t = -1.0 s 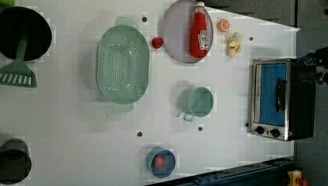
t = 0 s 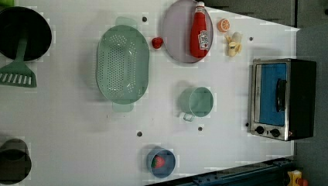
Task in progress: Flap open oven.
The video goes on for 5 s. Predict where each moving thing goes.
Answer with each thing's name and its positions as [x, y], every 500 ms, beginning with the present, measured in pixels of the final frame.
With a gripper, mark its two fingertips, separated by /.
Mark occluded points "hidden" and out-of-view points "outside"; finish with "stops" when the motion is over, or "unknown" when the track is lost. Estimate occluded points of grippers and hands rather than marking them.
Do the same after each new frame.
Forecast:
blue oven door with black handle: [273, 95] [273, 95] [273, 95] [273, 95] [273, 95] [273, 95] [272, 95] [269, 95] [266, 95] [252, 94] [245, 94]
robot gripper: outside [310, 125]/[311, 127] outside outside [300, 97]/[300, 99] [284, 96]/[284, 98] [278, 95]/[278, 98] [271, 95]/[271, 98] [264, 95]/[264, 98] [246, 93]/[246, 97] [237, 92]/[237, 95]

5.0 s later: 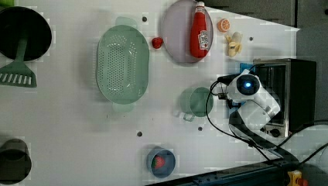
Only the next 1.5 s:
robot gripper: [236, 93]/[236, 96] [245, 79]/[245, 82] [274, 77]/[274, 80] [308, 86]/[308, 90]

